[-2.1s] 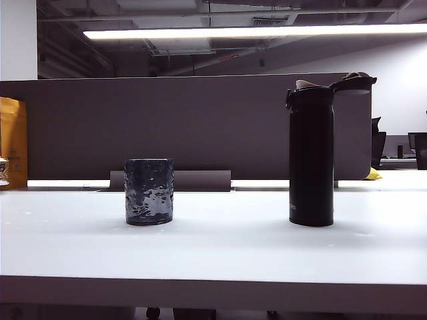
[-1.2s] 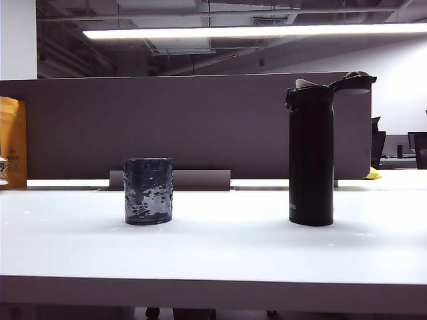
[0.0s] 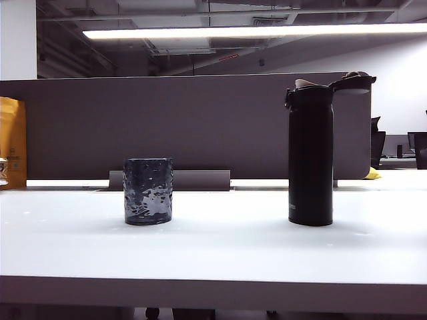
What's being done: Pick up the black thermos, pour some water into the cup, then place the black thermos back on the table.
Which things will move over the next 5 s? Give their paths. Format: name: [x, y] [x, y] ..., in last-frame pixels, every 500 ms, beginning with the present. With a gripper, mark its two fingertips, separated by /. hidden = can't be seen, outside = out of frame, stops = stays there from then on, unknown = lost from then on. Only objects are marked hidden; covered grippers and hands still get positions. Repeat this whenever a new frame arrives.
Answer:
black thermos: [314, 152] [314, 152] [314, 152] [313, 152] [310, 151] [307, 151] [240, 92] [206, 116] [200, 108] stops
robot's left gripper: outside [150, 24]/[187, 6] [160, 69]/[199, 51] [159, 68]/[198, 52] [157, 78]/[196, 63] [150, 84]/[190, 70] [101, 96]/[139, 88] [91, 135]/[134, 135] [91, 136]/[134, 136] [86, 139]/[130, 140] [86, 139]/[130, 141]
robot's right gripper: outside [331, 63]/[389, 72] [294, 131]/[346, 137] [277, 159]/[326, 159] [280, 167]/[330, 166] [280, 157]/[314, 155] [219, 111]/[238, 94] [203, 141]/[205, 111] [197, 130]/[192, 98] [197, 129]/[189, 99] [197, 128]/[188, 98]

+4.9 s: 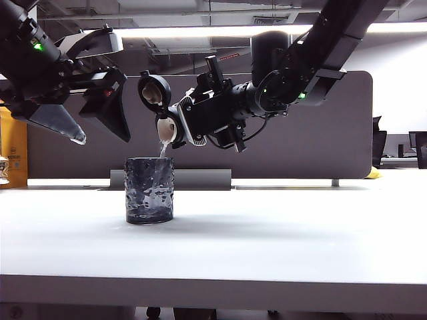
black thermos: [201, 107] [200, 107] [199, 108] [198, 109] [206, 106] [252, 81] [336, 130] [337, 151] [340, 153] stops
robot's left gripper: [86, 139]/[130, 141] [85, 141]/[129, 143] [85, 142]/[128, 143] [85, 142]/[128, 143] [83, 132]/[127, 133] [100, 63]/[141, 50] [213, 64]/[254, 41] [211, 65]/[253, 43] outside outside [24, 57]/[25, 56]
robot's right gripper: [197, 128]/[188, 99] [196, 128]/[187, 98] [196, 129]/[187, 99] [196, 131]/[188, 101] [195, 132]/[204, 105] [227, 84]/[256, 81] [307, 140]/[342, 138] [302, 154]/[345, 155] [343, 135]/[359, 136] [425, 64]/outside outside

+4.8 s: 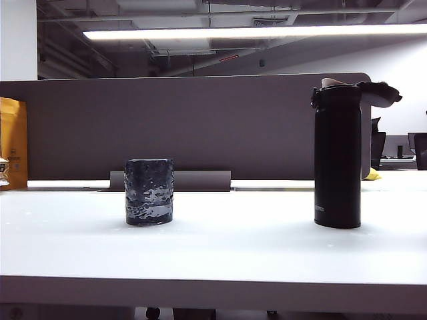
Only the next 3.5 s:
robot's left gripper: outside [37, 103]/[37, 103] [14, 122]/[15, 122] [13, 122]/[14, 122] outside outside outside outside

